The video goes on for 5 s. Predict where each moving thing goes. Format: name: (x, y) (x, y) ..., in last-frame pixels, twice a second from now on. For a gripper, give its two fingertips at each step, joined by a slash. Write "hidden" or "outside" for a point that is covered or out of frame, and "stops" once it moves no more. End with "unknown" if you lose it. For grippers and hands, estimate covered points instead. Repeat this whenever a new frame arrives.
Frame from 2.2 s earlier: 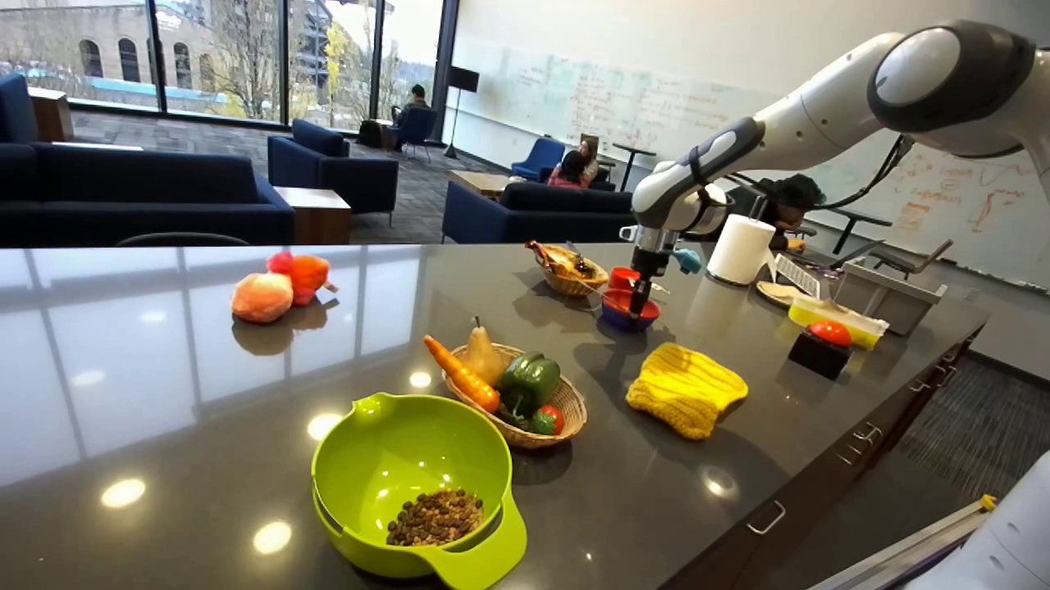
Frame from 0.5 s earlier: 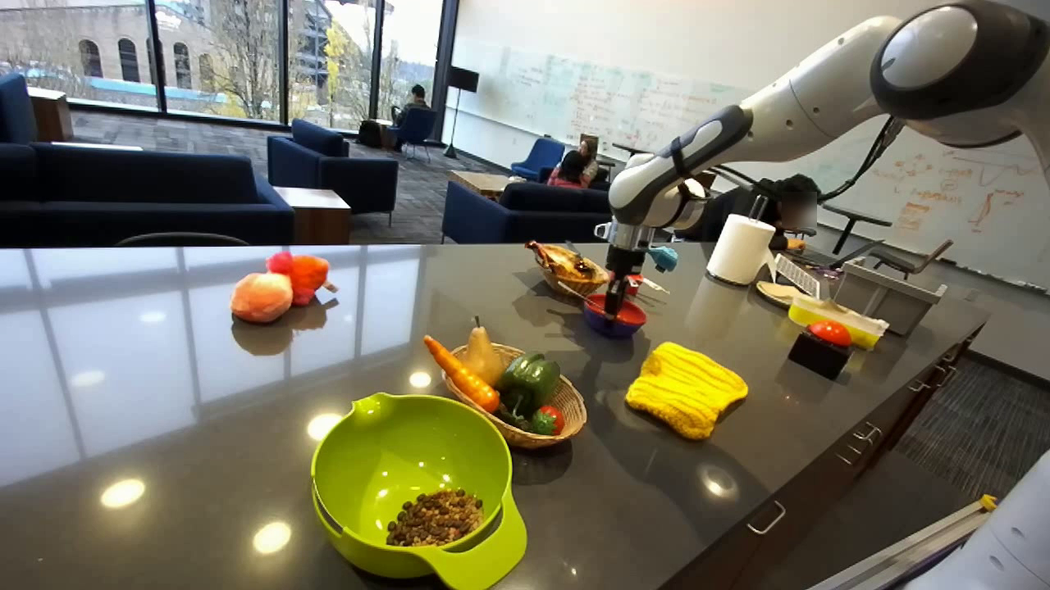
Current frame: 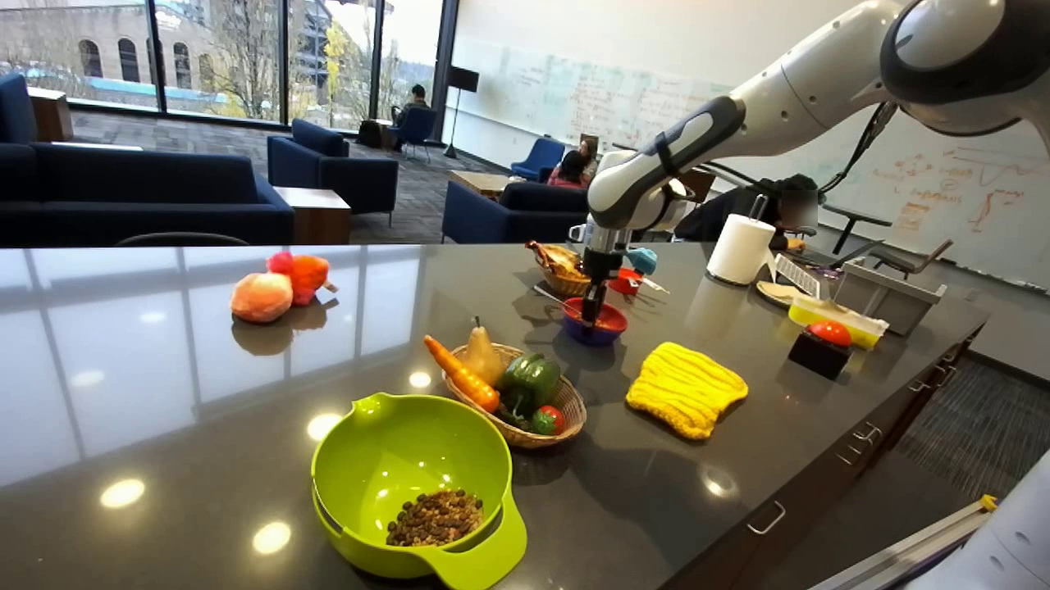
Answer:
red and blue bowl: (594, 321) (577, 323) (550, 322) (536, 320) (531, 319) stops
metal spoon: (561, 302) (543, 303) (514, 302) (498, 301) (493, 301) stops
gripper: (588, 335)/(587, 337) (569, 338)/(568, 341) (546, 338)/(545, 341) (517, 335)/(516, 338) (528, 332)/(523, 343) (541, 304)/(531, 321) (557, 280)/(546, 296) (593, 267)/(577, 279) (621, 275)/(602, 283) (664, 295)/(643, 302) (687, 311)/(666, 316)

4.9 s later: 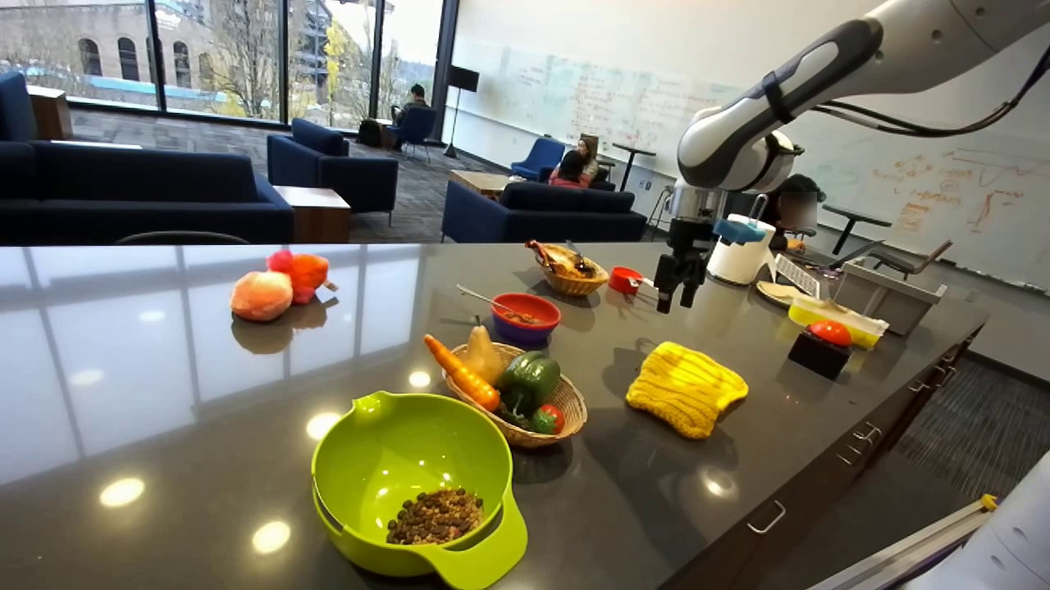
yellow knitted cloth: (686, 388) (686, 388) (686, 388) (686, 388) (686, 388) (686, 388) (685, 385) (676, 380) (664, 342) (652, 308) (648, 304)
gripper: (685, 308)/(664, 313) (690, 324)/(669, 331) (698, 350)/(681, 362) (711, 364)/(697, 377) (703, 370)/(689, 383) (693, 383)/(681, 394) (690, 385)/(687, 388) (683, 370)/(681, 371) (677, 320)/(674, 321) (666, 281)/(664, 281) (662, 275)/(659, 275)

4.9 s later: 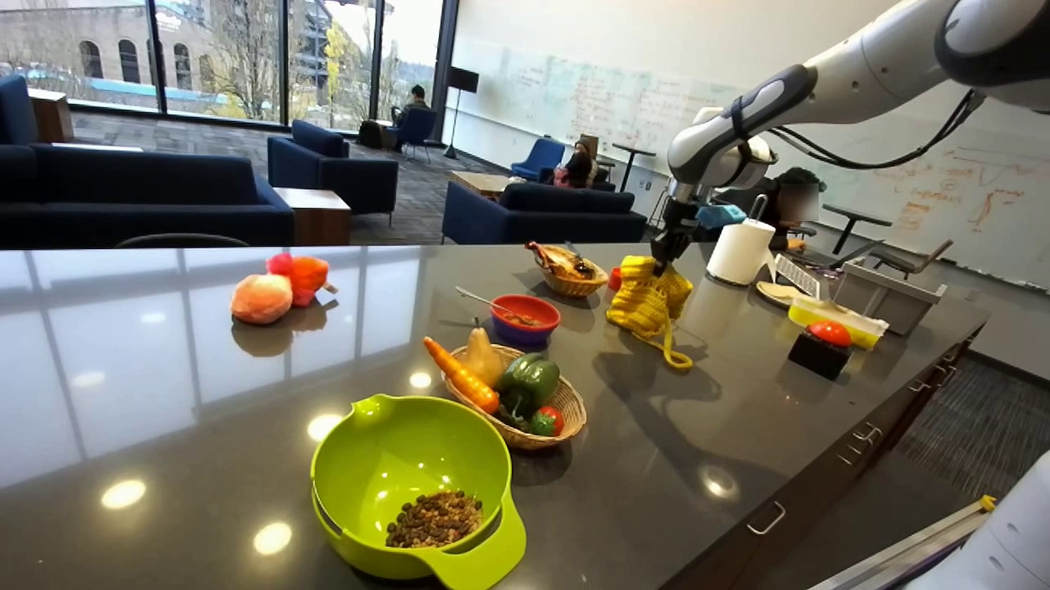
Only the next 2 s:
gripper: (662, 274)/(659, 275) (662, 273)/(651, 275) (653, 264)/(631, 267) (648, 276)/(623, 279) (676, 288)/(648, 290)

